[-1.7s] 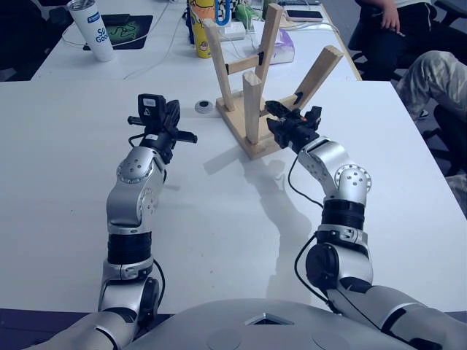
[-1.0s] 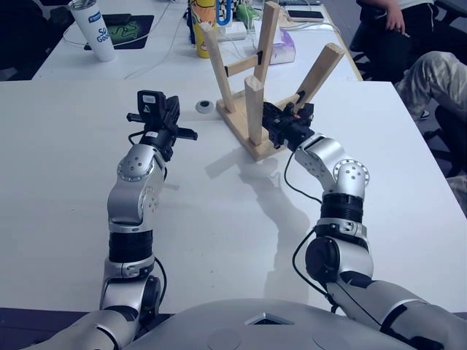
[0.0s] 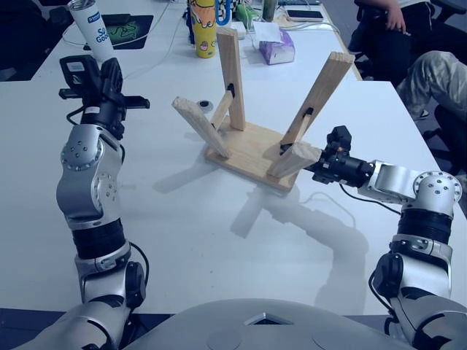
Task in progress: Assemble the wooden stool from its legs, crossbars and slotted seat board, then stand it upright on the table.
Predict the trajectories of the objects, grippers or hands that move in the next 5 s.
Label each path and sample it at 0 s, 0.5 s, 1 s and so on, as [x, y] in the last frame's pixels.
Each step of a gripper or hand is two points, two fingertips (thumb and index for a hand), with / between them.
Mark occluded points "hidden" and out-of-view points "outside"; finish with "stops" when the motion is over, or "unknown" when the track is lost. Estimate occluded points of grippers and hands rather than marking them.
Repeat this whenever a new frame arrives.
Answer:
wooden stool: [258, 125] [261, 128] [265, 132] [269, 135] [258, 132] [255, 131] [255, 131] [255, 131] [253, 130] [242, 128] [242, 128]
left gripper: [109, 60]/[115, 58] [131, 85]/[137, 84] [166, 107]/[170, 107] [210, 126]/[213, 129] [197, 134]/[201, 137] [165, 132]/[169, 134] [161, 144]/[165, 145] [173, 157]/[177, 158] [196, 165]/[200, 167] [182, 157]/[186, 159] [170, 150]/[175, 151]
right gripper: [292, 157]/[293, 152] [306, 155]/[308, 150] [314, 157]/[315, 153] [316, 162]/[318, 160] [307, 152]/[310, 150] [321, 137]/[325, 135] [333, 130]/[337, 128] [311, 161]/[314, 159] [295, 168]/[298, 166] [286, 162]/[290, 160] [303, 148]/[307, 146]
human hand on the left: [405, 27]/[404, 34] [399, 24]/[397, 30] [396, 24]/[394, 30] [396, 25]/[393, 31] [400, 26]/[397, 32] [399, 26]/[397, 32] [394, 23]/[392, 29] [391, 23]/[389, 28] [392, 24]/[390, 30] [404, 27]/[401, 33] [404, 27]/[401, 33]

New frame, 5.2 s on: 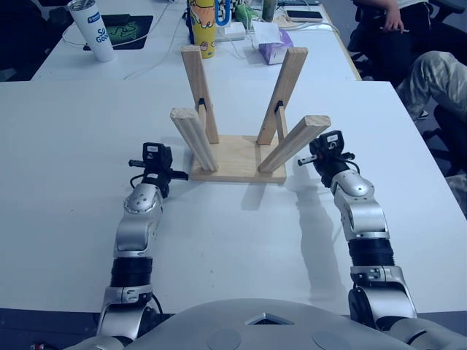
wooden stool: [242, 128] [242, 128] [242, 128] [243, 127] [243, 127] [244, 126] [245, 120] [245, 113] [244, 107] [245, 111] [237, 119]
left gripper: [166, 147]/[170, 147] [165, 155]/[169, 156] [182, 161]/[187, 162] [182, 164]/[186, 165] [182, 167]/[186, 169] [185, 170]/[189, 172] [189, 162]/[193, 164] [186, 151]/[191, 153] [185, 144]/[190, 145] [186, 133]/[190, 134] [181, 110]/[186, 110]
right gripper: [310, 142]/[314, 140] [307, 145]/[311, 143] [295, 165]/[298, 163] [293, 167]/[296, 165] [291, 170]/[294, 167] [289, 173]/[292, 170] [290, 167]/[293, 164] [292, 159]/[295, 156] [294, 153]/[296, 150] [295, 144]/[298, 141] [295, 134]/[298, 132]

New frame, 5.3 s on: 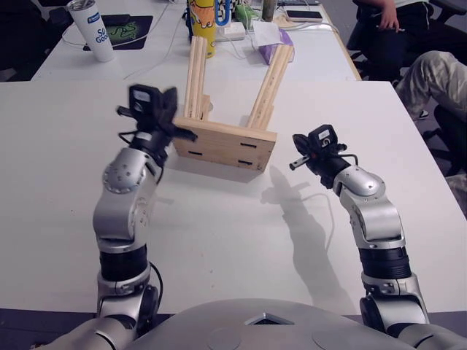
wooden stool: [230, 120] [235, 122] [241, 125] [249, 132] [239, 141] [239, 141] [239, 141] [241, 117] [243, 94] [245, 70] [244, 95]
left gripper: [170, 89]/[176, 87] [174, 105]/[179, 105] [178, 121]/[183, 122] [185, 134]/[189, 136] [177, 154]/[180, 156] [182, 177]/[186, 179] [184, 175]/[188, 177] [180, 149]/[184, 151] [177, 122]/[181, 124] [173, 96]/[178, 98] [169, 79]/[174, 79]
right gripper: [293, 136]/[296, 134] [294, 143]/[298, 140] [296, 149]/[300, 145] [304, 161]/[307, 157] [296, 166]/[300, 162] [287, 183]/[290, 180] [287, 181]/[290, 178] [297, 145]/[301, 141] [308, 108]/[313, 105] [319, 72]/[324, 69] [316, 71]/[321, 68]
human hand on the left: [399, 27]/[397, 33] [400, 27]/[398, 33] [400, 27]/[398, 33] [399, 27]/[397, 33] [399, 27]/[397, 33] [399, 27]/[397, 33] [399, 27]/[397, 33] [396, 26]/[394, 32] [393, 25]/[391, 30] [390, 23]/[387, 29] [389, 23]/[387, 30]

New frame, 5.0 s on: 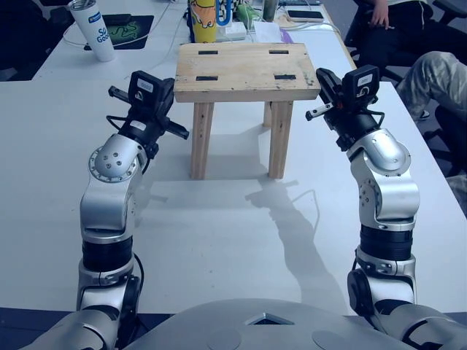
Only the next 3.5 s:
left gripper: [169, 79]/[174, 79] [149, 88]/[154, 87] [158, 141]/[162, 141] [159, 133]/[164, 133] [160, 127]/[165, 126] [159, 126]/[164, 126] [163, 123]/[168, 122] [167, 125]/[171, 124]
right gripper: [316, 71]/[321, 68] [352, 39]/[358, 37] [325, 133]/[328, 131] [313, 135]/[317, 134] [304, 136]/[307, 135] [304, 134]/[308, 133] stops
human hand on the right: outside outside outside outside outside outside [454, 99]/[445, 106] [438, 100]/[429, 106]

